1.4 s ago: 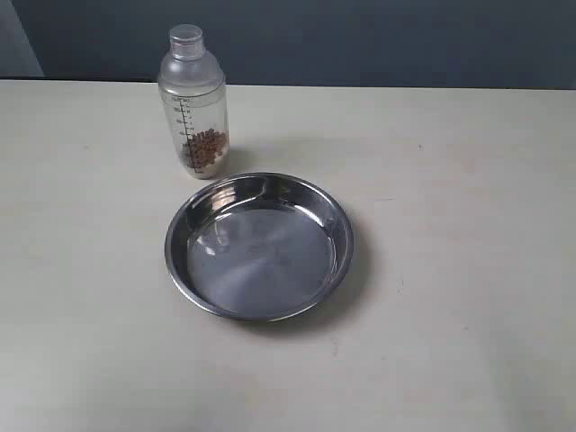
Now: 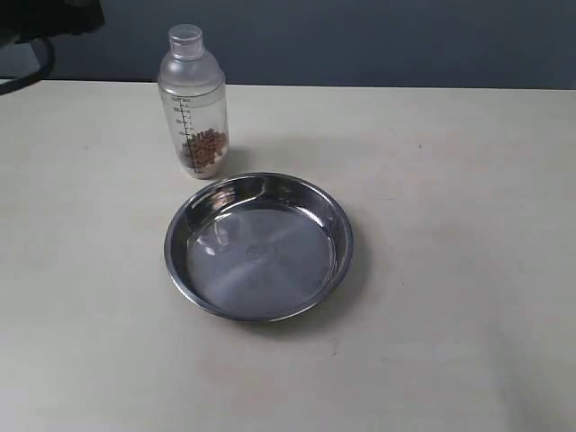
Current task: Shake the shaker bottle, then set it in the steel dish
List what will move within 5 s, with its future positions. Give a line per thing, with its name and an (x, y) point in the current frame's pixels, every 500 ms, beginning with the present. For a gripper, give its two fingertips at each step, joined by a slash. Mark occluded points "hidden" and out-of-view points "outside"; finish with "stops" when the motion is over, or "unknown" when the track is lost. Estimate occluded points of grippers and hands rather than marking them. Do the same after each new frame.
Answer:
clear plastic shaker bottle: (194, 104) (195, 103) (196, 102) (197, 101) (199, 100) (204, 102) (201, 100) (226, 55) (232, 85) (232, 104) (234, 101)
robot's left gripper: outside (118, 17)/(182, 34) (159, 71)/(212, 98) (177, 74)/(225, 96) (187, 74)/(238, 92) (202, 95)/(242, 110) (205, 96)/(243, 110) (214, 11)/(256, 27) (244, 76)/(302, 100) (231, 163)/(293, 178) (240, 115)/(307, 130)

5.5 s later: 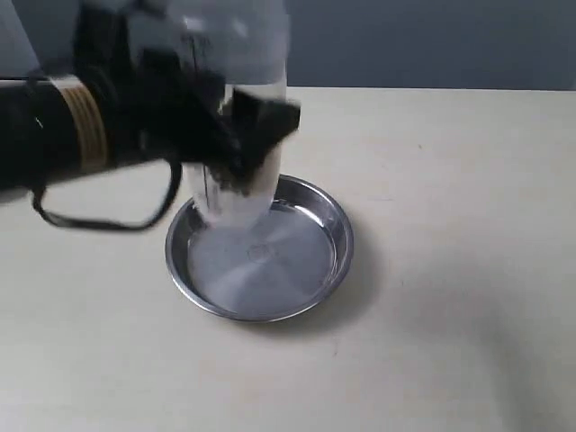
clear plastic shaker bottle: (235, 97) (254, 120) (242, 70) (236, 67) (234, 121) (238, 151) (252, 150) (251, 131) (239, 123) (243, 141) (250, 132)
robot's left gripper: (242, 93)/(312, 113) (254, 138)/(317, 159) (245, 40)/(319, 62) (242, 62)/(314, 83) (231, 126)/(297, 146) (240, 68)/(311, 83) (252, 117)/(316, 135) (260, 76)/(328, 98) (237, 156)/(298, 180) (241, 72)/(311, 93) (262, 126)/(324, 163)

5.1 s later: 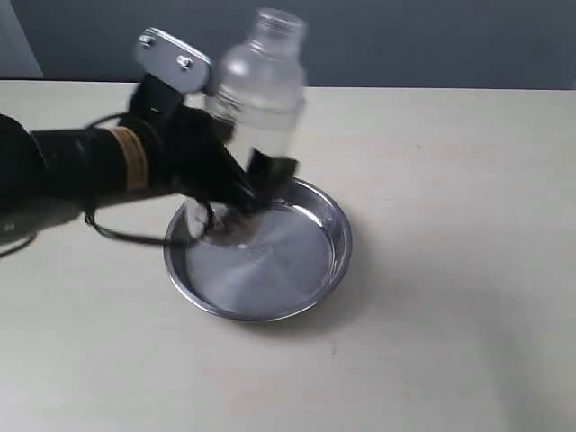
clear plastic shaker bottle: (251, 131) (224, 64) (222, 54) (236, 81) (250, 108) (250, 66) (250, 123) (248, 131) (253, 114) (249, 83) (245, 52)
robot's left gripper: (235, 123)/(297, 151) (232, 129)/(294, 157) (238, 11)/(309, 22) (248, 136)/(308, 156) (257, 69)/(325, 91) (256, 93)/(321, 108) (239, 94)/(305, 113) (255, 70)/(324, 86) (251, 104)/(316, 122) (243, 139)/(305, 158) (241, 26)/(314, 39)

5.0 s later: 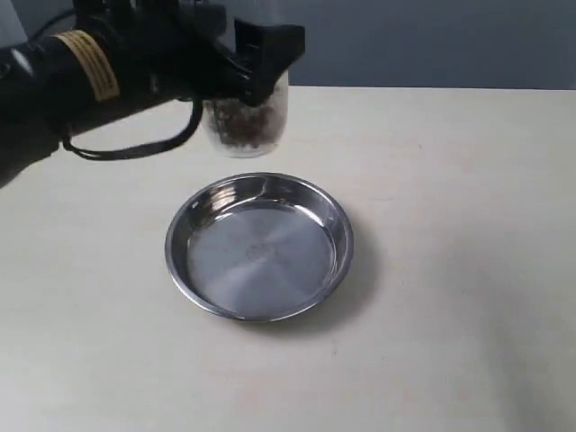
clear plastic shaker bottle: (245, 52) (252, 76) (260, 101) (261, 79) (280, 162) (262, 174) (269, 179) (275, 183) stops
robot's left gripper: (241, 26)/(314, 39) (258, 119)/(321, 139) (259, 94)/(324, 116) (259, 67)/(327, 86) (271, 151)/(327, 176) (254, 164)/(307, 182) (255, 167)/(308, 184) (266, 168)/(318, 191) (264, 146)/(327, 176) (245, 132)/(312, 160) (235, 76)/(310, 110)

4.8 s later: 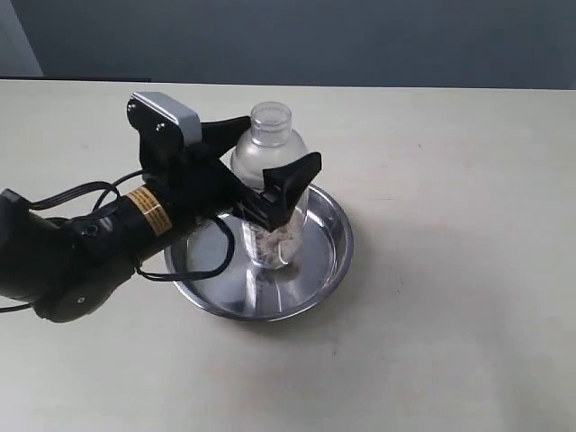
robot's left gripper: (249, 114)/(318, 145) (195, 15)/(266, 41) (59, 40)/(60, 40) outside outside outside outside outside outside stops

